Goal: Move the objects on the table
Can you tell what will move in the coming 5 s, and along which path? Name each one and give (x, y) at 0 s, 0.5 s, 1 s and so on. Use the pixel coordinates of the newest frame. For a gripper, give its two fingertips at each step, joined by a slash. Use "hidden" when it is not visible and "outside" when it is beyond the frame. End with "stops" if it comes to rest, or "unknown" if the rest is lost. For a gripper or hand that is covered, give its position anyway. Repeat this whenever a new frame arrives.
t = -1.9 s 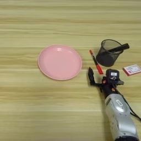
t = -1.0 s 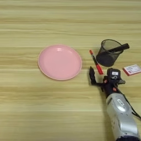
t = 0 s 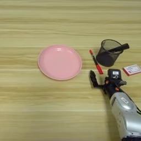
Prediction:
red and black pen: (96, 62) (96, 62) (96, 62) (96, 62) (96, 62) (96, 62) (96, 62) (96, 62) (94, 62) (90, 62) (86, 61)
black robot gripper: (91, 70)/(111, 70) (91, 68)/(111, 68) (92, 68)/(111, 67) (92, 68)/(111, 67) (92, 68)/(110, 67) (94, 69)/(107, 68) (95, 69)/(104, 69) (96, 69)/(101, 69) (95, 69)/(99, 68) (91, 69)/(95, 68) (87, 69)/(91, 68)

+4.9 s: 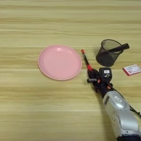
red and black pen: (87, 62) (83, 57) (78, 52) (73, 51) (67, 55) (63, 59) (59, 63) (57, 65) (58, 66) (58, 67) (61, 68)
pink plate: (60, 62) (60, 62) (60, 62) (60, 62) (60, 62) (60, 62) (60, 62) (60, 63) (60, 63) (61, 64) (64, 65)
black robot gripper: (88, 69)/(92, 69) (84, 65)/(88, 64) (80, 61)/(84, 60) (75, 60)/(79, 58) (70, 63)/(74, 61) (66, 63)/(73, 61) (63, 63)/(74, 59) (63, 62)/(76, 55) (65, 60)/(79, 50) (67, 58)/(81, 46) (71, 57)/(84, 43)

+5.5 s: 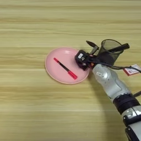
red and black pen: (66, 69) (69, 67) stops
pink plate: (67, 65) (71, 64) stops
black robot gripper: (75, 57)/(86, 41) (79, 56)/(90, 40) (78, 46)/(93, 32) (84, 38)/(104, 27) (99, 33)/(124, 29) (113, 32)/(138, 34) (117, 37)/(140, 42) (115, 37)/(138, 43) (112, 39)/(135, 44) (110, 41)/(133, 45) (113, 41)/(129, 44)

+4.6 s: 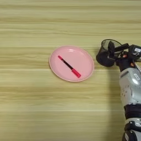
black marker: (115, 50) (115, 50) (113, 50) (116, 45) (120, 40) (122, 35) (116, 34) (102, 40) (92, 50) (90, 55) (89, 57)
black robot gripper: (110, 41)/(133, 45) (114, 41)/(128, 44) (117, 42)/(124, 43) (119, 36)/(126, 37) (122, 31)/(128, 32) (124, 25)/(130, 26) (117, 24)/(124, 24) (101, 31)/(108, 30) (90, 42)/(96, 41) (87, 47)/(92, 46) (86, 51)/(91, 49)

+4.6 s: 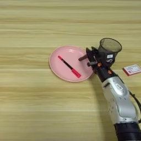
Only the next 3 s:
black marker: (90, 55) (88, 57) (87, 59) (86, 60) (84, 61) (81, 62) (78, 62)
black robot gripper: (87, 48)/(92, 46) (86, 52)/(91, 50) (86, 56)/(90, 54) (84, 59)/(89, 57) (83, 61)/(90, 58) (81, 62)/(91, 58) (79, 62)/(93, 58)

